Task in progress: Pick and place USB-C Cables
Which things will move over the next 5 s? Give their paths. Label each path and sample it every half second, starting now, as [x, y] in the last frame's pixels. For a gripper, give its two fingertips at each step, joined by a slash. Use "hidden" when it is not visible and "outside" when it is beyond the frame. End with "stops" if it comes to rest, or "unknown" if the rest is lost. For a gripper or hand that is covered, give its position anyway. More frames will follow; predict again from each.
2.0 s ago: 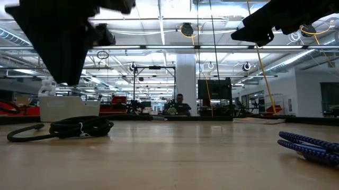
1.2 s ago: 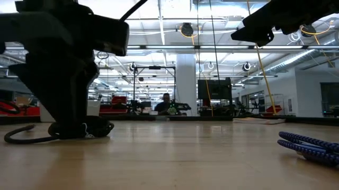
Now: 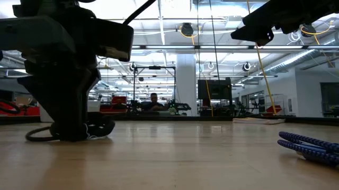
coiled black cable: [82, 127] [93, 112] [114, 39] [115, 17] [104, 12] [93, 22] [86, 49] [78, 75] [68, 97] [65, 107] [67, 108]
robot's left gripper: [84, 139]/[81, 141] [91, 119]/[89, 121] [117, 42]/[116, 40] [124, 12]/[124, 10] [111, 9]/[111, 8] [102, 20]/[103, 20] [99, 49]/[100, 49] [87, 74]/[89, 74] [78, 94]/[81, 93] [73, 108]/[76, 108] [74, 105]/[77, 104]
robot's right gripper: [243, 22]/[233, 35] [243, 22]/[233, 35] [243, 21]/[233, 34] [242, 23]/[231, 32] [231, 22]/[224, 29] stops

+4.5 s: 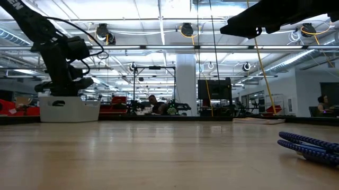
coiled black cable: [65, 107] [67, 108] [69, 109] [70, 110] stops
robot's left gripper: [73, 108]/[76, 108] [74, 105]/[77, 104] [70, 108]/[73, 108] [71, 111]/[76, 112] [69, 102]/[76, 103] [82, 81]/[88, 80] [111, 48]/[113, 43] [131, 16]/[129, 6] [138, 9]/outside stops
robot's right gripper: [229, 23]/[222, 30] [229, 23]/[222, 30] [229, 23]/[222, 30] [230, 28]/[223, 34] [230, 28]/[223, 34] [230, 28]/[224, 34] [237, 20]/[227, 34] outside/[248, 28] outside/[291, 54] outside/[292, 134] outside/[297, 150]

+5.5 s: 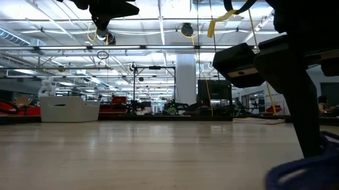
blue braided cable: [316, 166] [294, 169] [299, 61] hidden [302, 3] [281, 6] [261, 9] [240, 12] [238, 9] [232, 11] [219, 10]
robot's left gripper: [138, 10]/outside [138, 10]/outside [138, 8]/outside [141, 5]/outside [146, 4]/outside [148, 14]/[146, 9] [149, 15]/[148, 9] [152, 6]/outside outside outside outside
robot's right gripper: outside/[318, 164] outside/[332, 168] [331, 77]/[323, 79] outside [284, 0]/[282, 3] [242, 14]/[241, 16] [232, 0]/[231, 2] [234, 3]/[233, 4] outside outside/[231, 1] [210, 6]/[210, 8]

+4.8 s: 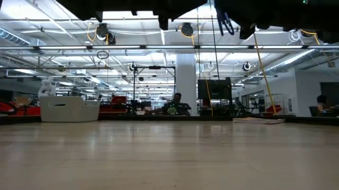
blue braided cable: [222, 11] [215, 8] [215, 8] [214, 9] [201, 8] [155, 4] [109, 1] [71, 2] [64, 3] [60, 2] [69, 14]
robot's left gripper: outside outside outside outside outside outside outside outside outside outside [84, 5]/[84, 5]
robot's right gripper: [218, 5]/[218, 7] [211, 2]/[210, 4] [211, 3]/[210, 5] outside/[212, 3] outside/[218, 11] outside/[232, 4] outside outside outside outside outside

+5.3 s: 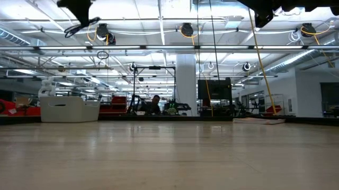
blue braided cable: [81, 27] [79, 41] [76, 55] [77, 74] [78, 88] [77, 94] [76, 98] [75, 104] stops
robot's left gripper: [85, 26]/[86, 26] [81, 45]/[82, 45] [79, 53]/[80, 54] [80, 77]/[80, 77] [80, 88]/[81, 89] [79, 94]/[80, 95] [77, 99]/[78, 99] [77, 98]/[81, 100] [79, 90]/[83, 92] [82, 53]/[86, 53] [88, 30]/[90, 28]

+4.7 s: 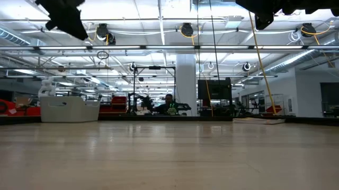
robot's left gripper: [84, 41]/[87, 40] [96, 25]/[96, 23] [97, 23]/[94, 21] [94, 36]/[89, 33] [88, 46]/[88, 46] [80, 41]/[80, 41] [76, 43]/[75, 42] [71, 45]/[71, 45] [67, 39]/[67, 39] stops
robot's right gripper: outside outside/[238, 1] [248, 14]/[245, 16] [259, 35]/[259, 35] [274, 39]/[274, 39] [284, 38]/[284, 38] [287, 31]/[287, 31] [291, 23]/[291, 23] [283, 31]/[283, 31] [277, 32]/[277, 32] [270, 43]/[270, 43]

